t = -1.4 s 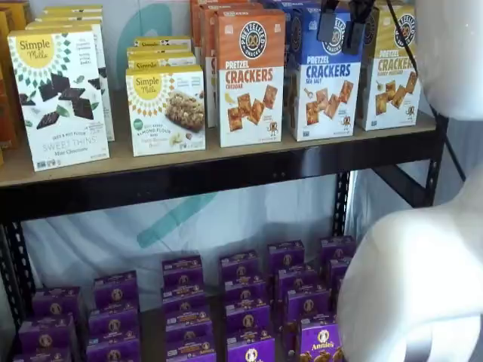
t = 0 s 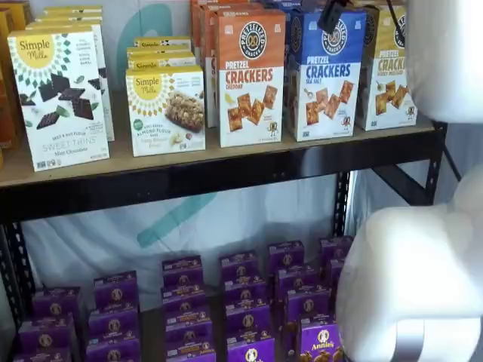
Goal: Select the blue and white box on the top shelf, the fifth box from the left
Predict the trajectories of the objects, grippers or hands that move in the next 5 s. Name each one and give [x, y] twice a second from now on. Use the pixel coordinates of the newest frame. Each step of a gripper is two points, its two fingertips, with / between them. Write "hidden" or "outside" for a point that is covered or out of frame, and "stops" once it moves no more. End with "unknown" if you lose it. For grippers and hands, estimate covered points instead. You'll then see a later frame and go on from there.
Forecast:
black robot gripper: [322, 26]/[328, 32] [316, 17]/[321, 23] [316, 16]/[321, 21] [317, 20]/[322, 26] [317, 24]/[322, 30] [321, 25]/[329, 34] [323, 29]/[332, 40] [322, 31]/[331, 42] [321, 34]/[328, 42] stops

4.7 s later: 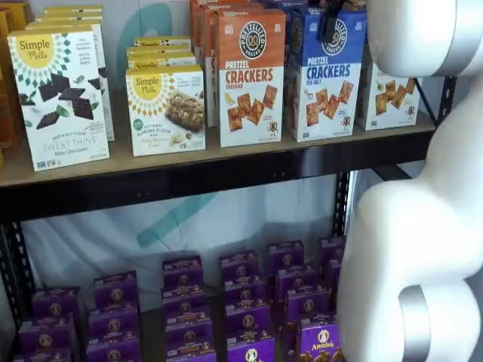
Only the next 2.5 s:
blue and white pretzel crackers box: [326, 74] [331, 76] [336, 79] [342, 85] [349, 98] [356, 112]
black robot gripper: [320, 36]/[326, 42] [325, 36]/[332, 43] [329, 36]/[337, 44] [335, 40]/[344, 49] [342, 50]/[352, 61] [349, 60]/[361, 72]

